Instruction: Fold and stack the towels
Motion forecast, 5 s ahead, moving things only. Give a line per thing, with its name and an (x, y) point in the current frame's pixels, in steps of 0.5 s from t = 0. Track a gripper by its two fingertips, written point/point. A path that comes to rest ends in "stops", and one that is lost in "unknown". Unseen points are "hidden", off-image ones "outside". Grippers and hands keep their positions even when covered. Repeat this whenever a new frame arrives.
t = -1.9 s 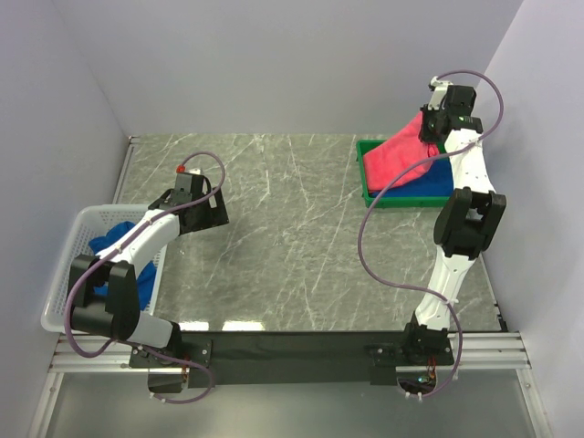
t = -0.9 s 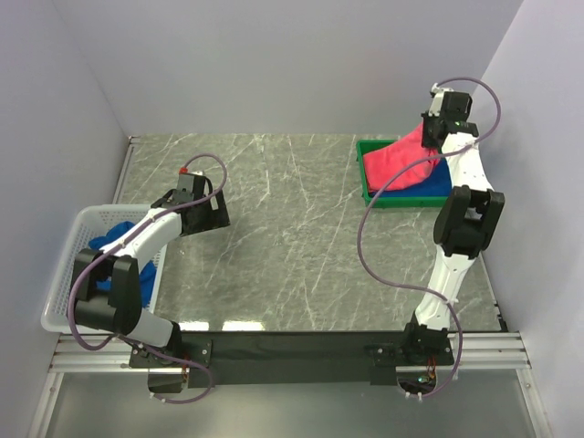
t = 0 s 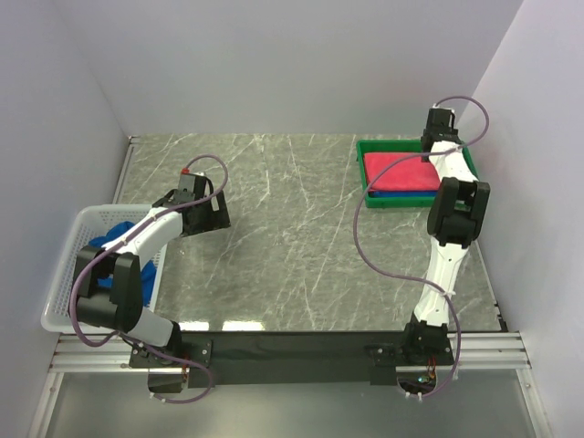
blue towel with white tag: (123, 266) (123, 266) (123, 266) (123, 266) (132, 240) (186, 146) (266, 240) (266, 243) (265, 246) (267, 248) (272, 249)
robot's left gripper: (199, 231)/(227, 225) (197, 225)/(226, 217) (135, 229)/(162, 208) (121, 267)/(136, 246) (125, 231)/(125, 231) (181, 112)/(182, 112) (215, 231)/(239, 216) (215, 248)/(240, 236) (226, 252)/(248, 242) (252, 185)/(252, 185) (230, 198)/(251, 183)
robot's right gripper: (434, 160)/(449, 160) (423, 142)/(448, 151) (344, 177)/(369, 181) (313, 209)/(337, 208) (317, 214)/(341, 211) (330, 208)/(355, 204) (329, 222)/(351, 216) (299, 267)/(315, 259) (287, 265)/(298, 258) (311, 205)/(311, 205) (293, 205)/(293, 205)

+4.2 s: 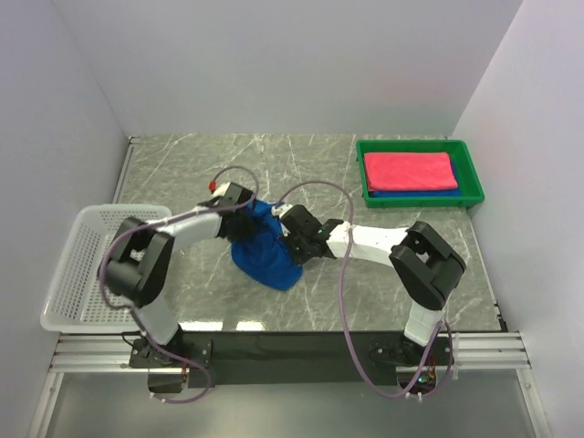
blue towel with white tag: (265, 247) (270, 248) (274, 250) (276, 250) (276, 250) (277, 249) (277, 246) (277, 246) (281, 243) (284, 241) (285, 240)
robot's left gripper: (241, 235)/(248, 232) (248, 144)/(251, 142) (215, 230)/(237, 214) (235, 269)/(259, 262) (255, 292)/(275, 292) (271, 291)/(272, 291) (276, 257)/(276, 257) (262, 256)/(262, 256) (241, 262)/(241, 262) (247, 264)/(248, 263) (238, 274)/(263, 264)
robot's right gripper: (295, 257)/(295, 257) (322, 163)/(322, 163) (269, 275)/(272, 269) (309, 267)/(321, 260) (309, 273)/(320, 269) (302, 267)/(312, 264) (300, 272)/(310, 270) (289, 294)/(302, 288) (299, 281)/(311, 276) (312, 251)/(325, 247) (326, 269)/(339, 267)

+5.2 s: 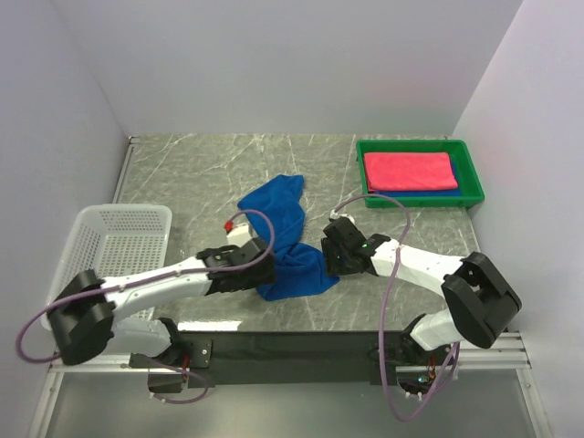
blue towel with white tag: (285, 240) (285, 240) (284, 240) (283, 240) (282, 240) (282, 240) (281, 239) (282, 237) (286, 190) (266, 136) (279, 161)
robot's left gripper: (247, 281)/(272, 275) (260, 279)/(279, 277) (261, 283)/(266, 282) (244, 284)/(253, 282) (243, 285)/(254, 282) (237, 284)/(246, 281) (232, 287)/(241, 283) (243, 284)/(243, 284) (230, 178)/(230, 178) (191, 60)/(191, 60) (190, 68)/(190, 68)
robot's right gripper: (326, 271)/(340, 269) (332, 272)/(332, 272) (331, 272)/(331, 272) (330, 272)/(330, 272) (330, 272)/(330, 272) (330, 272)/(330, 272) (330, 273)/(330, 273) (331, 274)/(331, 274) (337, 187)/(337, 187) (367, 84)/(367, 84) (374, 91)/(374, 91)

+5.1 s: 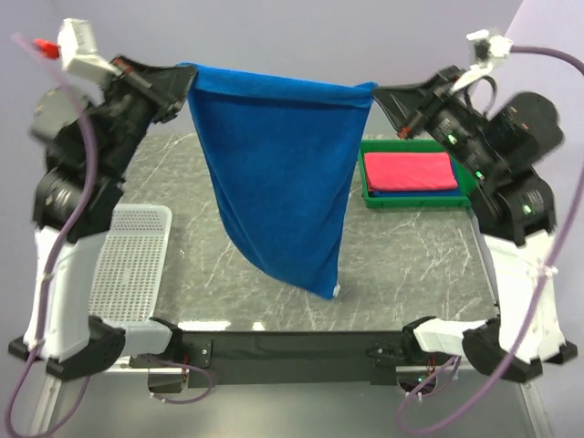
blue towel with white tag: (281, 165) (278, 134) (274, 102) (278, 192) (283, 223) (282, 228) (283, 233) (285, 236) stops
robot's left gripper: (195, 65)/(195, 65) (215, 52)/(215, 52) (204, 85)/(204, 85) (221, 236)/(221, 236) (225, 277)/(225, 277) (219, 282)/(220, 281) (212, 298)/(223, 277) (223, 273)/(234, 261) (213, 230)/(232, 219) (176, 223)/(204, 208) (171, 222)/(200, 208)
robot's right gripper: (370, 86)/(370, 86) (343, 56)/(343, 56) (346, 96)/(346, 96) (333, 239)/(333, 239) (339, 293)/(339, 293) (340, 295)/(340, 295) (338, 300)/(348, 302) (335, 271)/(346, 271) (273, 288)/(282, 281) (249, 315)/(256, 304) (240, 329)/(247, 317)

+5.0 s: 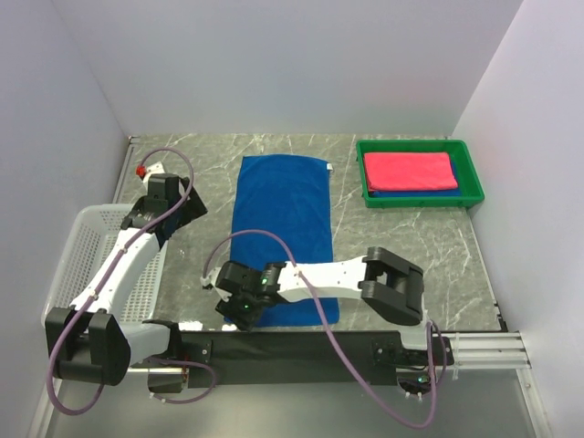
blue towel with white tag: (283, 241) (283, 241) (282, 246) (281, 252) (277, 271) stops
robot's left gripper: (172, 222)/(200, 208) (207, 196)/(232, 185) (239, 217)/(258, 210) (232, 246)/(250, 236) (225, 271)/(249, 262) (217, 214)/(237, 207) (219, 207)/(240, 202) (219, 208)/(240, 203) (218, 207)/(239, 203) (219, 206)/(239, 202) (225, 204)/(236, 202)
robot's right gripper: (241, 327)/(247, 315) (293, 218)/(306, 212) (304, 229)/(314, 225) (308, 254)/(319, 251) (314, 269)/(325, 264) (321, 196)/(327, 195) (315, 195)/(323, 193) (316, 202)/(325, 200) (313, 202)/(320, 200) stops

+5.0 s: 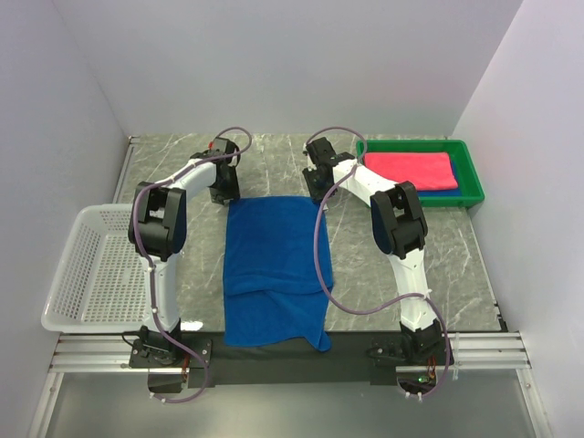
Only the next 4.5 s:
blue towel with white tag: (277, 271) (277, 271) (277, 271) (277, 260) (278, 216) (276, 203) (277, 221) (277, 230) (277, 234) (277, 242)
robot's left gripper: (225, 204)/(236, 202) (228, 205)/(234, 204) (233, 204)/(233, 204) (230, 180)/(230, 180) (224, 117)/(224, 117) (224, 136)/(224, 136) (219, 158)/(219, 158) (221, 204)/(221, 204) (219, 208)/(219, 208) (224, 258)/(224, 258)
robot's right gripper: (313, 203)/(319, 201) (313, 203)/(319, 201) (316, 202)/(316, 202) (320, 182)/(320, 182) (321, 119)/(321, 119) (322, 127)/(322, 127) (323, 155)/(323, 155) (323, 202)/(323, 202) (327, 205)/(327, 205) (330, 246)/(330, 246)

